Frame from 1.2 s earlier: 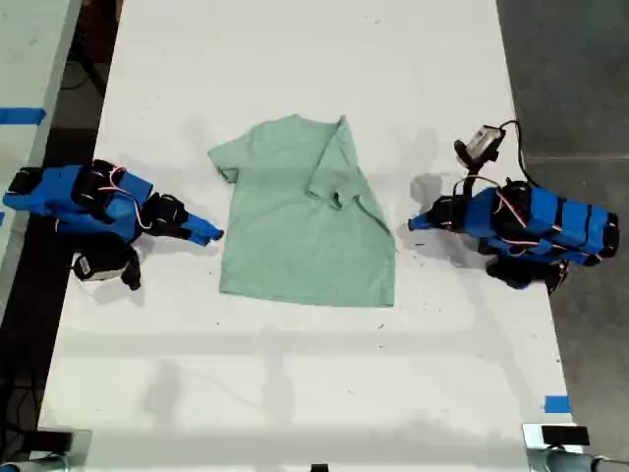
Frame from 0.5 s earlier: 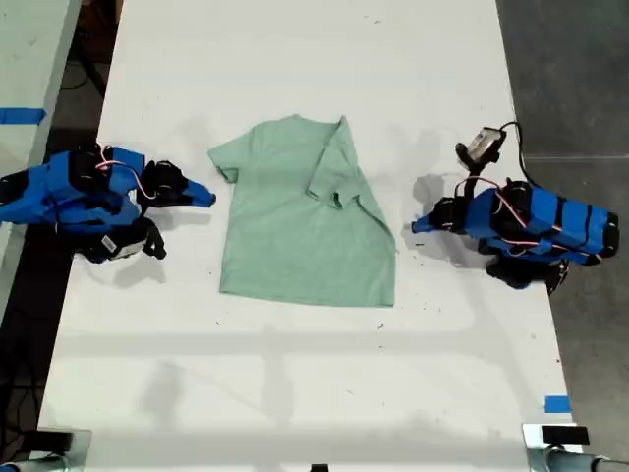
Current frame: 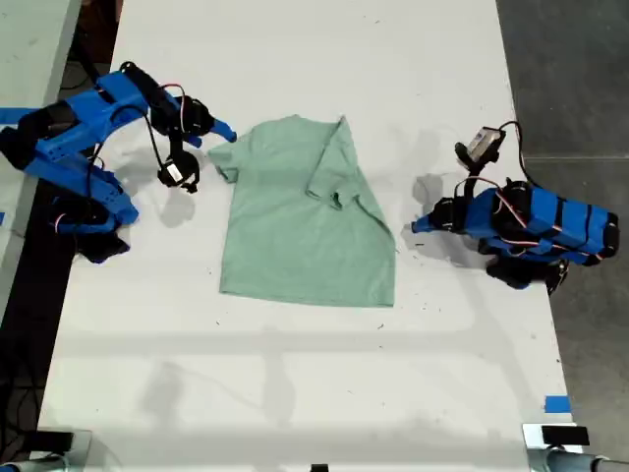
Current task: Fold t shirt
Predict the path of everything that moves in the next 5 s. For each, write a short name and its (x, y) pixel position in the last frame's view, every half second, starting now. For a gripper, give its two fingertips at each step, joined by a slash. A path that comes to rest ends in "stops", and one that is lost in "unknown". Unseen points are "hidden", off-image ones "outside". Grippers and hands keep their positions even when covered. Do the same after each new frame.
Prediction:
robot's left gripper: (210, 137)/(232, 136) (216, 148)/(237, 148) (213, 145)/(214, 145) (253, 138)/(254, 138) (284, 166)/(306, 168) (214, 81)/(214, 81) (220, 171)/(220, 171) (224, 195)/(224, 195) stops

